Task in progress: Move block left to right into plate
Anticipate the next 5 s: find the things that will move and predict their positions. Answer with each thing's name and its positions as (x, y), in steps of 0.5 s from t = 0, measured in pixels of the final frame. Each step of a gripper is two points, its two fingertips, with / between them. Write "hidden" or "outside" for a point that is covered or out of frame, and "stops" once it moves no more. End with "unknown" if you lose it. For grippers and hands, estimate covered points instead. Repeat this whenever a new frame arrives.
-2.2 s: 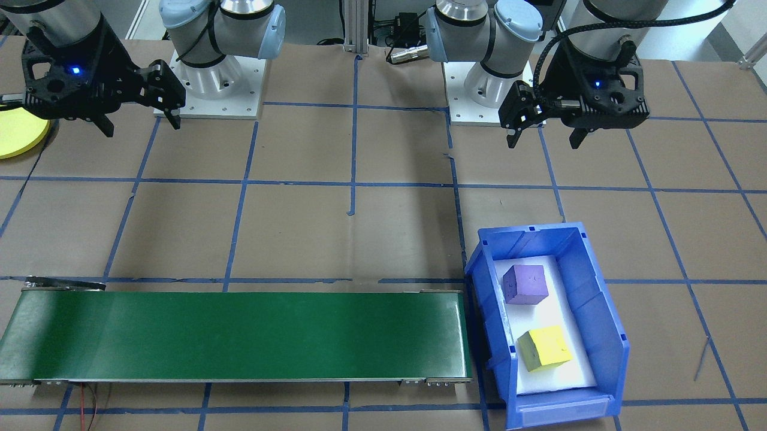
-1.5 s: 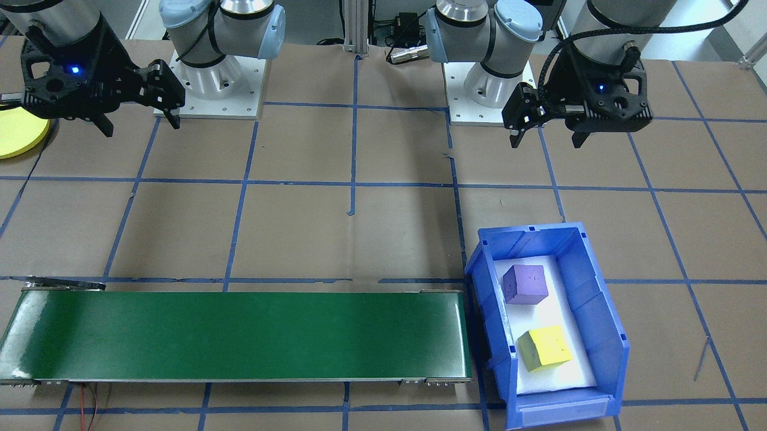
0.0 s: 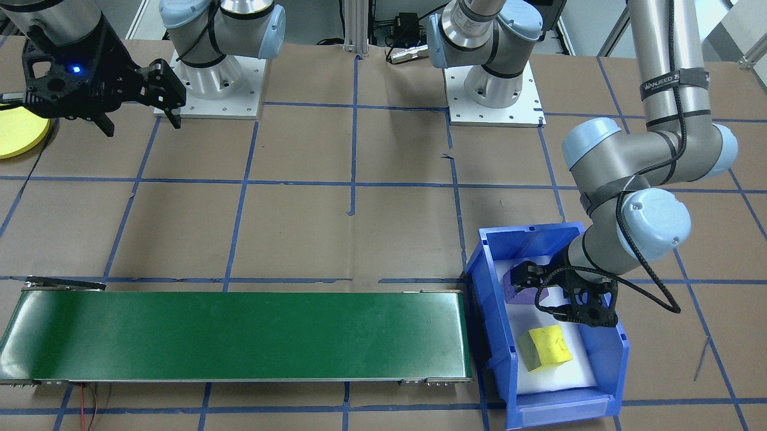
purple block: (525, 284) (534, 284) (543, 285) (527, 294) (487, 312) (448, 329) (436, 328) (425, 326) (413, 324) (392, 324) (372, 324)
right gripper: (512, 283)/(541, 300) (520, 282)/(549, 300) (529, 282)/(557, 300) (512, 290)/(540, 309) (470, 306)/(500, 324) (430, 320)/(462, 338) (431, 312)/(467, 327) (432, 304)/(473, 316) (433, 296)/(479, 306) (469, 319)/(512, 327) (506, 342)/(545, 349)

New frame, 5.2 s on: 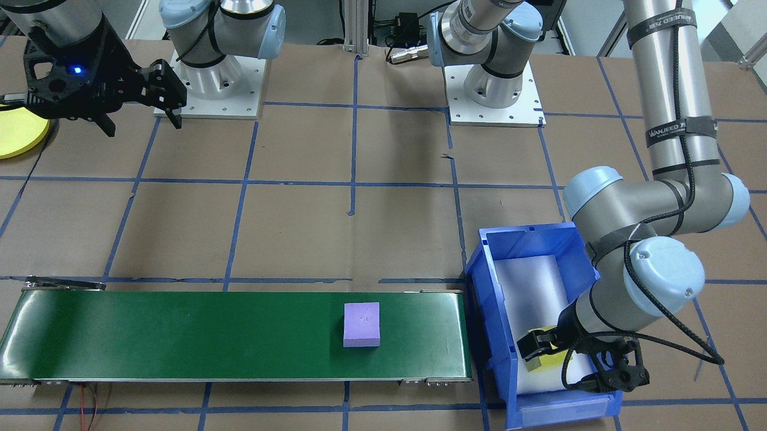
purple block: (362, 324) (345, 324) (325, 324) (305, 324) (285, 324) (265, 324) (245, 325) (223, 327) (171, 307) (114, 283) hidden
yellow block: (544, 348) (544, 348) (549, 328) (554, 305) (508, 313) (461, 323) (431, 328) (417, 328) (399, 329) (380, 329) (361, 329)
left gripper: (111, 135)/(179, 128) (113, 135)/(180, 128) (131, 181)/(194, 169) (152, 232)/(210, 215) (182, 273)/(223, 257) (212, 313)/(235, 298) (224, 335)/(241, 320) (217, 337)/(242, 322) (168, 314)/(195, 298) (111, 285)/(139, 268) outside
right gripper: (523, 353)/(561, 359) (521, 348)/(560, 357) (529, 323)/(568, 333) (537, 295)/(577, 306) (490, 303)/(529, 316) (441, 312)/(479, 326) (414, 310)/(452, 327) (412, 299)/(451, 317) (460, 251)/(509, 262) (517, 196)/(580, 200) (507, 160)/(571, 164)

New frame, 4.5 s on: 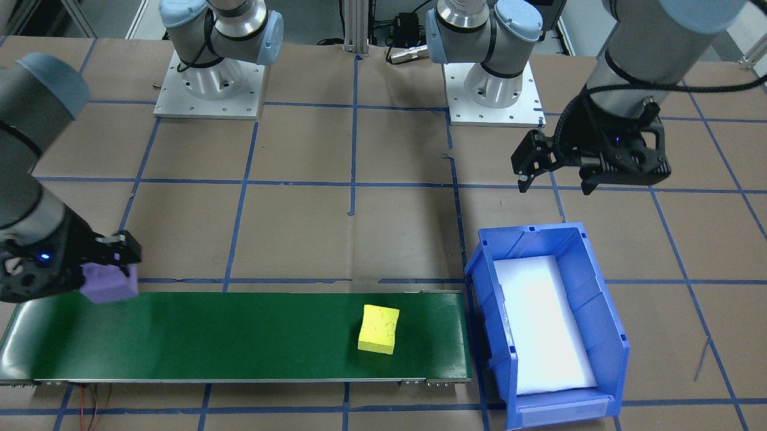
yellow block: (379, 329) (359, 329) (341, 329) (324, 329) (306, 329) (285, 329) (265, 329) (246, 329) (226, 329) (204, 330) (183, 331)
left gripper: (105, 283)/(134, 266) outside outside outside outside outside (15, 261)/(48, 256) (74, 286)/(115, 280) (132, 310)/(181, 303) (138, 316)/(183, 310) (144, 322)/(186, 318)
right gripper: (523, 192)/(586, 194) (505, 157)/(570, 161) (502, 147)/(567, 151) (501, 139)/(566, 142) (501, 135)/(566, 139) (502, 135)/(566, 141) (504, 136)/(569, 143) (513, 139)/(578, 144) (523, 142)/(587, 145) (529, 143)/(593, 144) (534, 143)/(599, 143)

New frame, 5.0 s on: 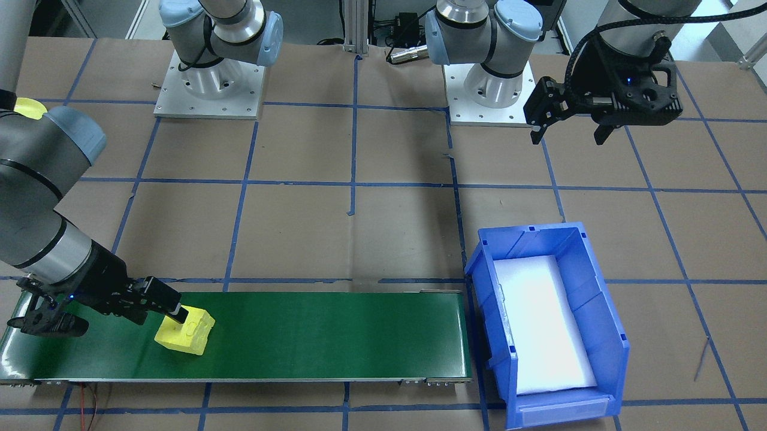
yellow block: (185, 330) (165, 331) (130, 326) (86, 318) hidden hidden hidden hidden (12, 123) hidden hidden
left gripper: (144, 322)/(186, 317) (146, 326)/(187, 321) (120, 323)/(160, 315) (76, 316)/(115, 305) outside outside outside outside outside outside (115, 179)/(185, 175)
right gripper: (535, 144)/(599, 144) (531, 139)/(595, 140) (528, 138)/(592, 139) (525, 138)/(589, 140) (521, 139)/(585, 141) (517, 141)/(581, 142) (514, 142)/(577, 142) (512, 140)/(576, 141) stops

